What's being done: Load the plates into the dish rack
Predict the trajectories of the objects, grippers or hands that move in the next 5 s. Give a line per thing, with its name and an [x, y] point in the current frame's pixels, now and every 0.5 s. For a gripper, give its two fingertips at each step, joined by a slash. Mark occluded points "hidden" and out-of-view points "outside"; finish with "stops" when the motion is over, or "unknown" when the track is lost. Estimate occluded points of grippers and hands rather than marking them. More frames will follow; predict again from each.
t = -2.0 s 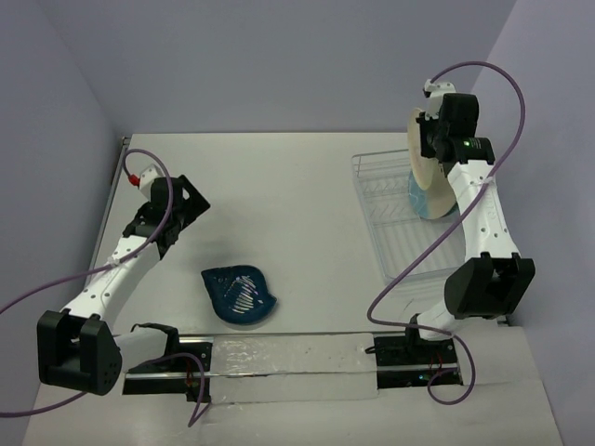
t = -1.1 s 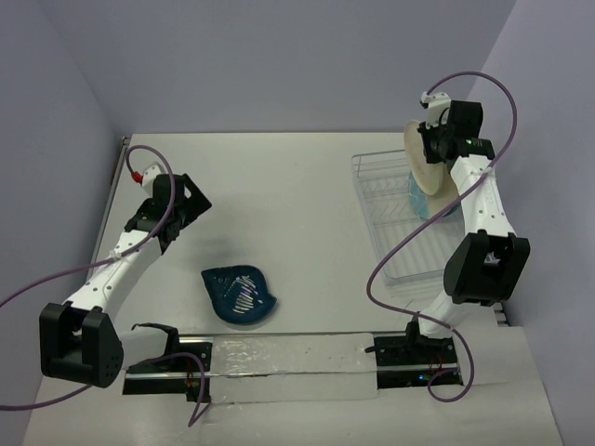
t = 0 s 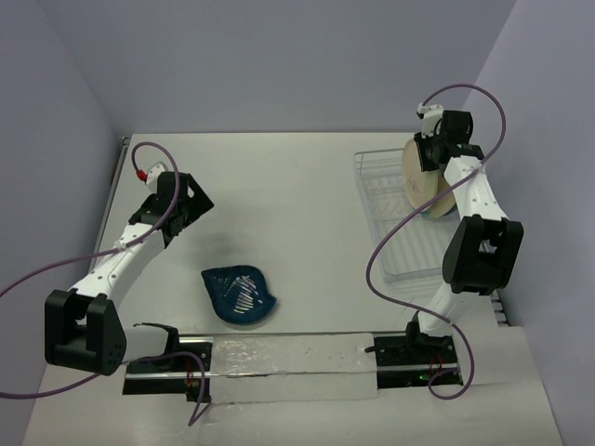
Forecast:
dark blue shell-shaped plate: [238, 294] [238, 294] [238, 294] [238, 294] [238, 294] [238, 294] [238, 294] [244, 283] [257, 255] [290, 171] hidden
robot's left gripper: [180, 221]/[206, 203] [180, 221]/[205, 203] [180, 223]/[205, 205] [185, 247]/[209, 227] [186, 249]/[208, 229] [190, 250]/[211, 230] [191, 250]/[212, 230] [190, 248]/[211, 229] [189, 241]/[210, 221] [191, 222]/[212, 203] [171, 215]/[191, 193]
robot's right gripper: [422, 163]/[429, 161] [424, 154]/[448, 149] [431, 137]/[465, 134] [364, 113]/[398, 107] [274, 215]/[293, 198] [259, 265]/[275, 249] [249, 287]/[262, 271] [252, 279]/[254, 276] [265, 243]/[267, 242] [352, 119]/[354, 118] [420, 125]/[423, 124]

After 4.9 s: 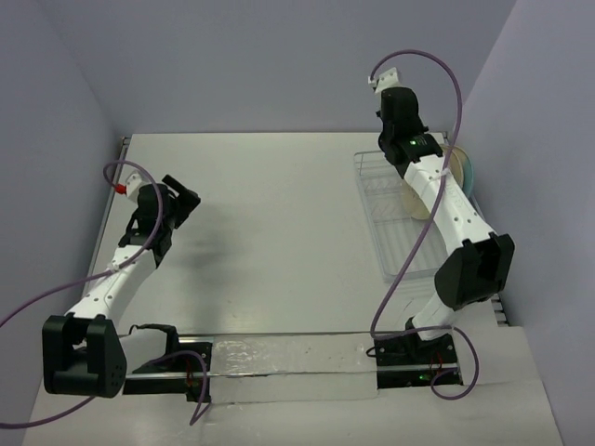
dark blue shell-shaped plate: hidden [411, 155] [403, 161] [400, 162] [395, 160] [396, 164] [395, 168] [395, 174] [396, 180] [399, 184] [402, 185]
robot's left gripper: [174, 215]/[194, 193] [171, 218]/[192, 196] [171, 216]/[192, 194] [171, 216]/[191, 194] [172, 216]/[192, 194] [172, 216]/[192, 194] [172, 215]/[193, 193] [172, 215]/[193, 193] [173, 213]/[194, 191] [174, 213]/[194, 191] [178, 203]/[200, 182]
robot's right gripper: [415, 122]/[418, 121] [430, 134]/[432, 133] [420, 144]/[422, 143] [418, 147]/[419, 146] [412, 137]/[413, 136] [412, 144]/[413, 143] [410, 150]/[411, 149] [410, 157]/[412, 156] [410, 167]/[412, 165] [394, 181]/[415, 168] [382, 140]/[414, 129]

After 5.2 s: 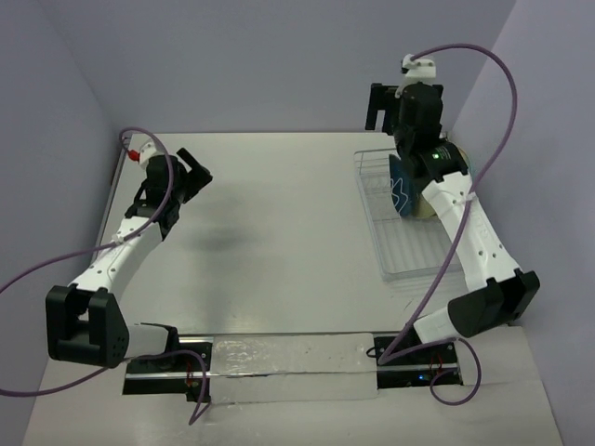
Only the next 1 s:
robot's right gripper: [375, 108]/[413, 109] [365, 191]/[396, 201] [370, 198]/[399, 210]

